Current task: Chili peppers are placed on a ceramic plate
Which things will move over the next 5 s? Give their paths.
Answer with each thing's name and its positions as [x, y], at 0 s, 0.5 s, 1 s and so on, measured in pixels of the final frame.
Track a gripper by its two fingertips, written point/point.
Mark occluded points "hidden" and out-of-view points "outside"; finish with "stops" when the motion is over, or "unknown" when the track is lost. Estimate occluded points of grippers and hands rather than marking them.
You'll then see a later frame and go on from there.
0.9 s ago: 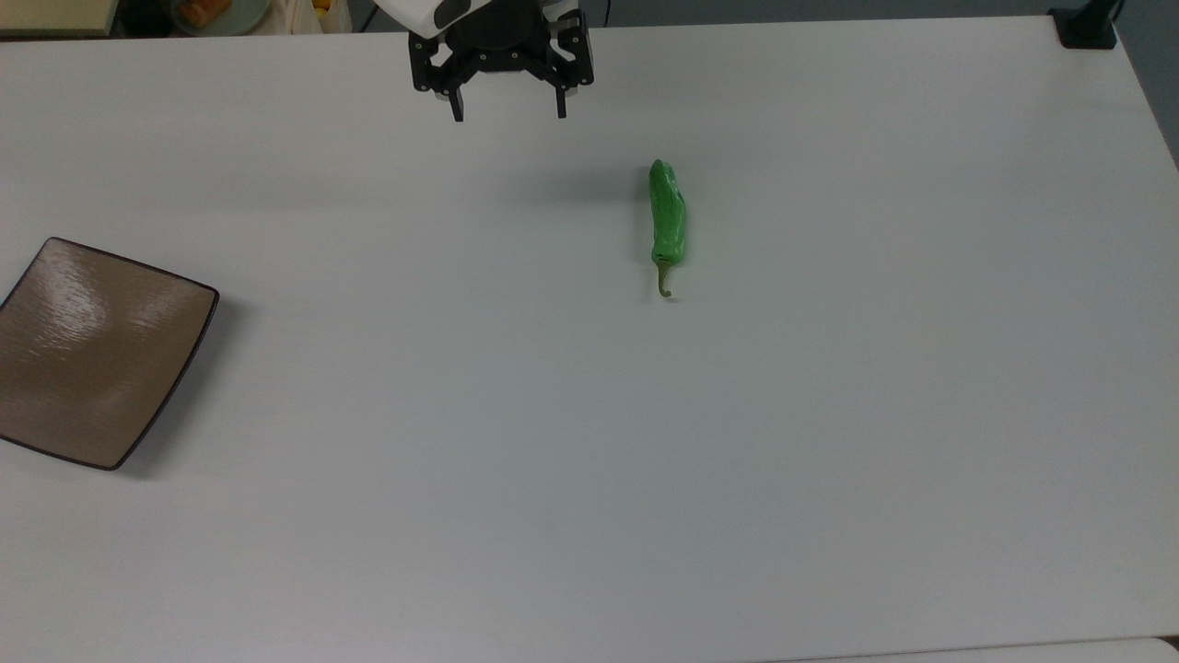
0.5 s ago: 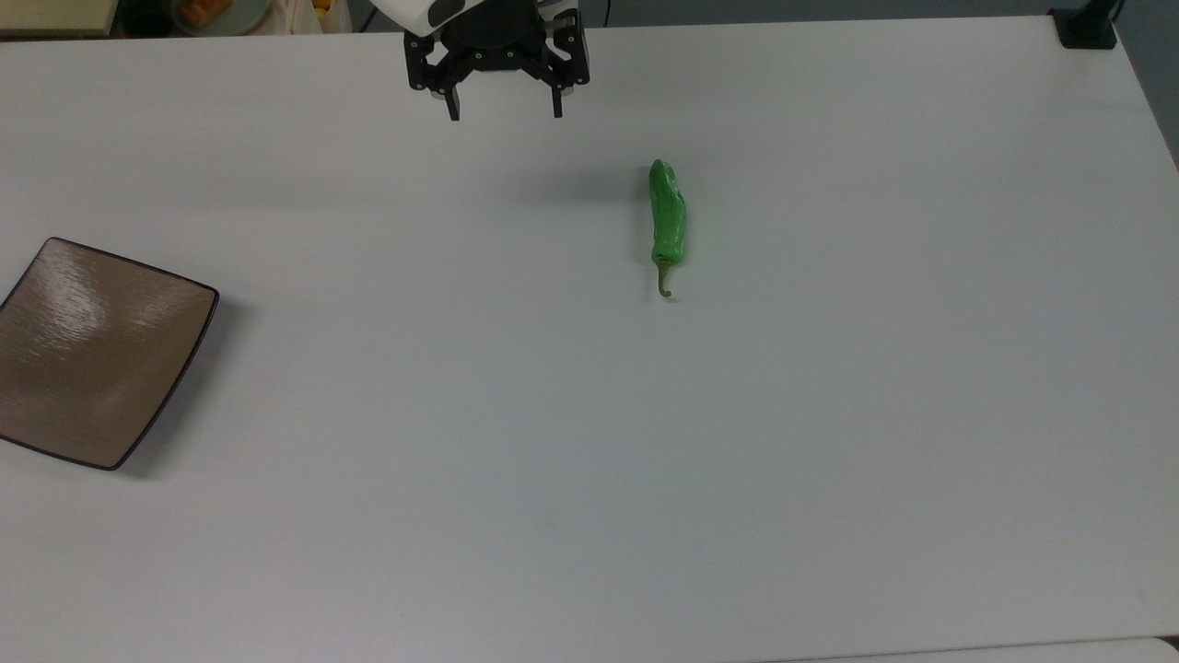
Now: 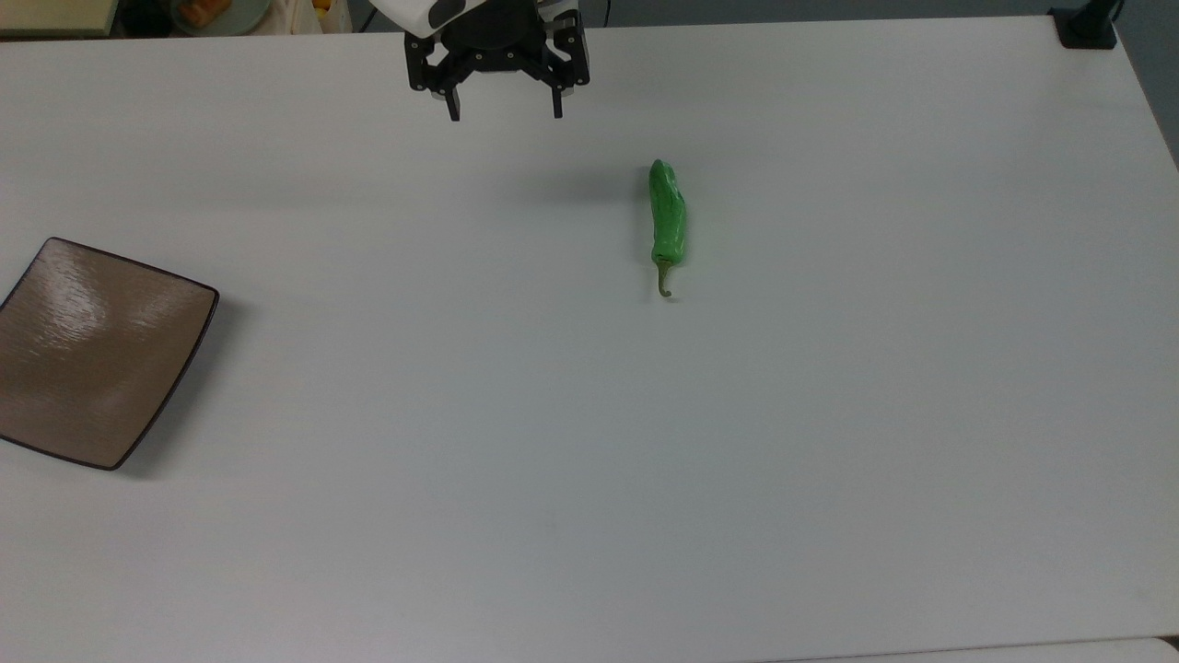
green chili pepper: [667, 219] [667, 219] [667, 219] [667, 219] [667, 219] [667, 219] [673, 222] [655, 222] [582, 226] [489, 234] [397, 257]
gripper: [459, 114]/[553, 111] [496, 133]/[588, 134] [572, 155]/[658, 150] [626, 208]/[703, 199] [634, 225]/[707, 215] [644, 231]/[699, 224] [659, 233]/[687, 229] [645, 239]/[675, 234] [576, 232]/[609, 227] [475, 241]/[510, 237] [389, 261]/[425, 258]

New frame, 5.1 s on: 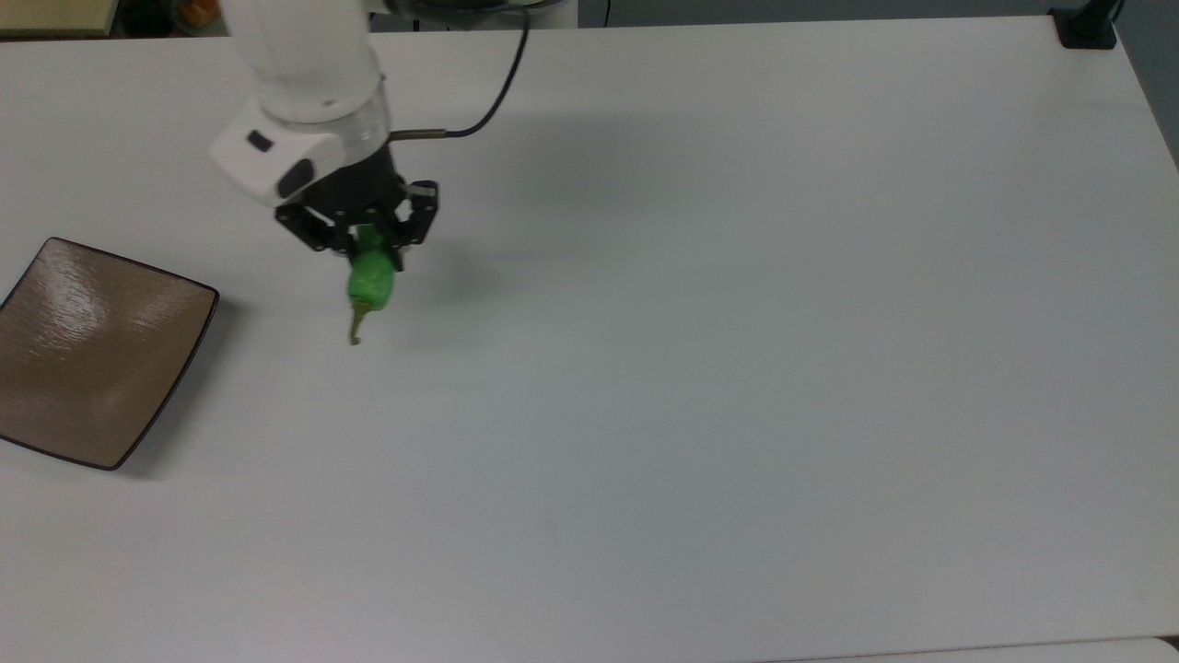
green chili pepper: [374, 263] [272, 299] [165, 332] [83, 349] [59, 358] [88, 378] stops
gripper: [366, 266]/[401, 264] [256, 304]/[293, 305] [153, 336]/[192, 340] [62, 359]/[104, 365] [2, 365]/[62, 373] outside/[95, 384] [21, 327]/[132, 341] [176, 251]/[275, 253] [302, 195]/[396, 202] [401, 140]/[495, 140] [468, 104]/[560, 102]

